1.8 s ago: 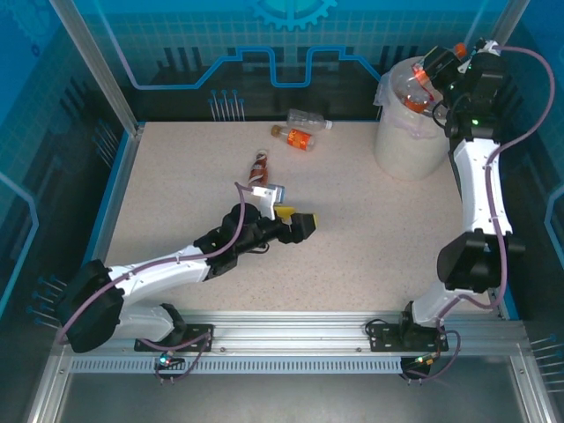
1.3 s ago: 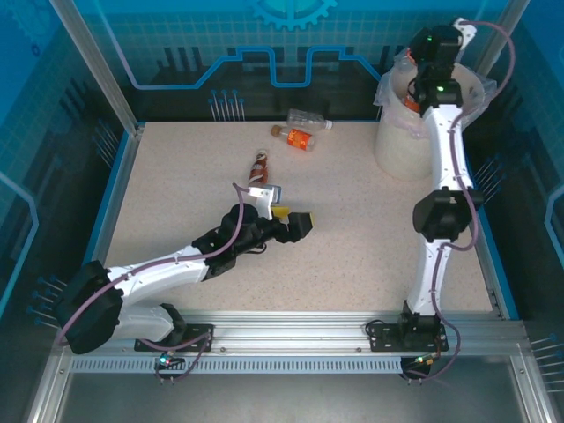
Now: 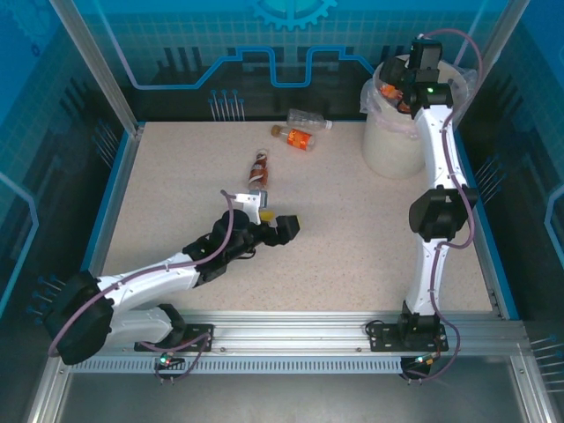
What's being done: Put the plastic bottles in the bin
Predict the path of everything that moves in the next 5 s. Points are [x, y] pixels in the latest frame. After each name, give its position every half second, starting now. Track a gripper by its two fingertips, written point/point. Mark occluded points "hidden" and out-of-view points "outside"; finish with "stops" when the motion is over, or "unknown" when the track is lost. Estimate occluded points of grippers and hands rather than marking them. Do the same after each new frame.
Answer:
brown-labelled coffee bottle: [258, 172] [258, 172] hidden [258, 172] [257, 171] [256, 179] [278, 183] [316, 187] [326, 186] stops
robot's left gripper: [273, 214]/[297, 217] [248, 210]/[274, 204] [238, 189]/[266, 181] [236, 175]/[263, 170] [247, 177]/[267, 173] [251, 183]/[265, 180] [268, 191]/[282, 189] [317, 194]/[328, 199] [326, 191]/[333, 200] [329, 195]/[335, 205] [329, 195]/[335, 205]
robot's right gripper: [389, 68]/[411, 76] [383, 64]/[415, 71] [377, 109]/[410, 110] [362, 166]/[386, 167] [363, 186]/[386, 190] [365, 188]/[389, 194] [361, 188]/[382, 198] [348, 186]/[367, 190] [331, 183]/[349, 178] [321, 173]/[335, 172] [326, 170]/[332, 170]

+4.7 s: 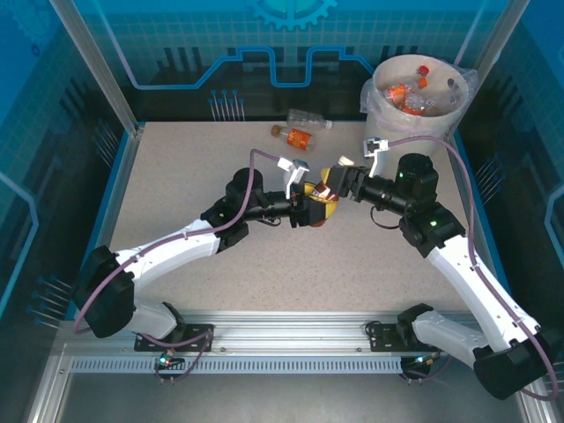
brown-labelled coffee bottle: [328, 191] [329, 189] [355, 162] [400, 95] [424, 66] hidden hidden hidden [418, 99] stops
robot's left gripper: [329, 195]/[335, 205] [323, 193]/[335, 207] [289, 192]/[312, 204] [249, 205]/[276, 212] [244, 212]/[272, 217] [245, 212]/[272, 217] [246, 216]/[274, 218] [241, 215]/[268, 207] [253, 190]/[280, 177] [277, 162]/[301, 146] [284, 149]/[306, 133]
robot's right gripper: [324, 171]/[334, 171] [328, 169]/[335, 168] [358, 139]/[367, 141] [407, 76]/[417, 81] [441, 28]/[453, 34] [453, 41]/[474, 55] [433, 51]/[463, 64] [366, 85]/[402, 82] [313, 169]/[341, 157] [331, 183]/[360, 178] [340, 186]/[370, 183]

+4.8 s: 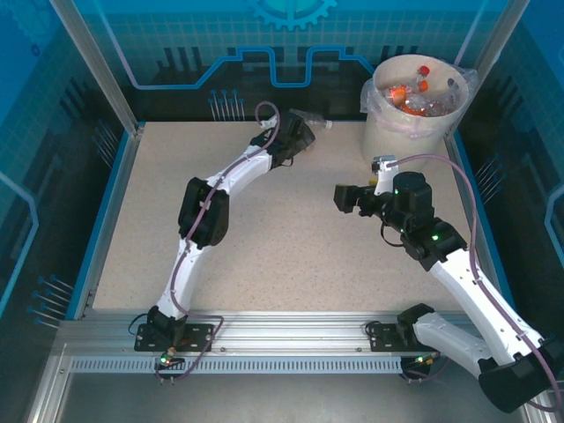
orange-labelled bottle with gold cap: [294, 137] [294, 137] [295, 139] [295, 140] [296, 143] [296, 145] [296, 149] [297, 167] [297, 184] [305, 189] [315, 190]
robot's left gripper: [282, 153]/[304, 137] [286, 149]/[307, 133] [282, 152]/[300, 137] [279, 161]/[295, 153] [274, 168]/[296, 159] [281, 152]/[306, 147] [279, 165]/[296, 160] [278, 178]/[289, 175] [281, 209]/[291, 207] [299, 220]/[306, 220] [315, 218]/[319, 218]
robot's right gripper: [339, 186]/[369, 182] [340, 186]/[370, 183] [342, 185]/[373, 182] [342, 185]/[373, 182] [341, 185]/[372, 183] [338, 186]/[368, 185] [339, 185]/[370, 184] [341, 189]/[371, 189] [339, 192]/[367, 195] [320, 190]/[341, 194] [307, 185]/[327, 191]

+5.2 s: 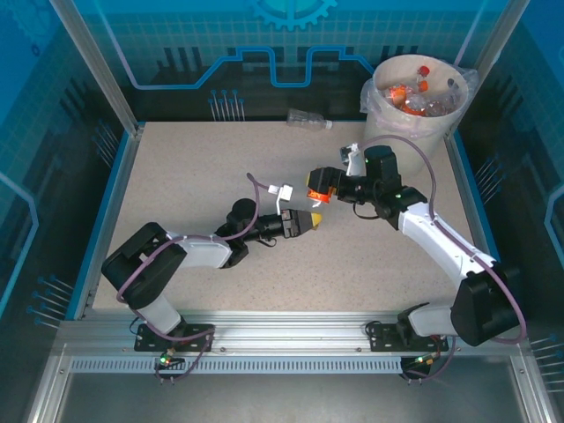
orange-labelled bottle with gold cap: [319, 192] [321, 191] [382, 119] [421, 69] [402, 68] [394, 72] [388, 78] stops
robot's left gripper: [317, 218]/[320, 218] [318, 216]/[322, 217] [299, 200]/[312, 204] [276, 205]/[297, 209] [266, 208]/[289, 211] [259, 212]/[284, 214] [242, 214]/[268, 209] [240, 193]/[264, 180] [271, 131]/[291, 119] [284, 115]/[301, 106] [282, 121]/[297, 111]
robot's right gripper: [307, 180]/[324, 186] [312, 179]/[323, 182] [379, 102]/[394, 106] [423, 41]/[442, 49] [399, 41]/[416, 50] [405, 44]/[433, 60] [371, 33]/[407, 39] [296, 106]/[324, 104] [309, 156]/[336, 159] [318, 171]/[345, 173] [320, 165]/[347, 167]

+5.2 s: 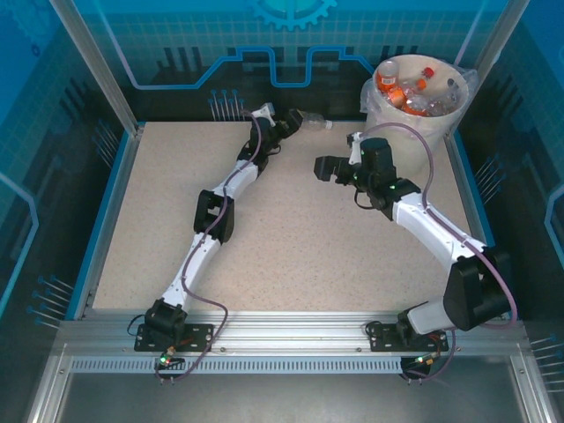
clear bottle with white cap: [308, 121] [323, 126] [329, 127] [330, 127] [330, 127] [330, 128] [332, 129] [353, 103] [378, 94] [403, 91] [428, 87]
robot's left gripper: [283, 123]/[298, 114] [306, 134]/[319, 128] [297, 164]/[312, 159] [276, 171]/[293, 163] [263, 178]/[281, 169] [258, 183]/[277, 174] [256, 191]/[274, 181] [251, 190]/[269, 179] [242, 190]/[260, 181] [238, 198]/[258, 189] [219, 199]/[242, 189]
robot's right gripper: [319, 163]/[346, 164] [320, 162]/[348, 165] [328, 157]/[354, 169] [317, 132]/[340, 147] [314, 131]/[332, 150] [318, 129]/[332, 144] [321, 139]/[334, 147] [329, 130]/[345, 132] [407, 77]/[425, 77] [413, 84]/[442, 88] [420, 87]/[454, 96]

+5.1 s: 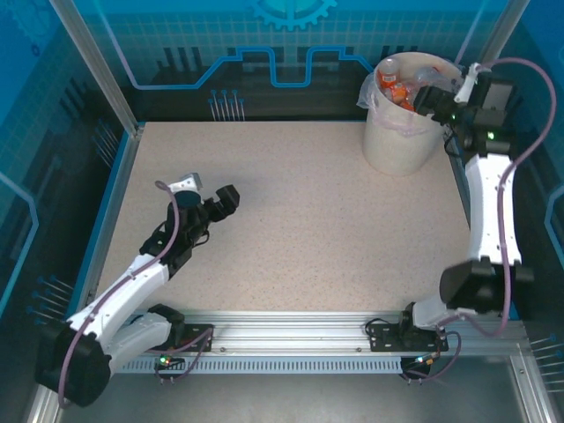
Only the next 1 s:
robot's left gripper: [206, 201]/[231, 189] [155, 217]/[188, 207] [167, 214]/[198, 207]
robot's right gripper: [424, 96]/[458, 107] [402, 182]/[432, 193] [369, 200]/[399, 199]

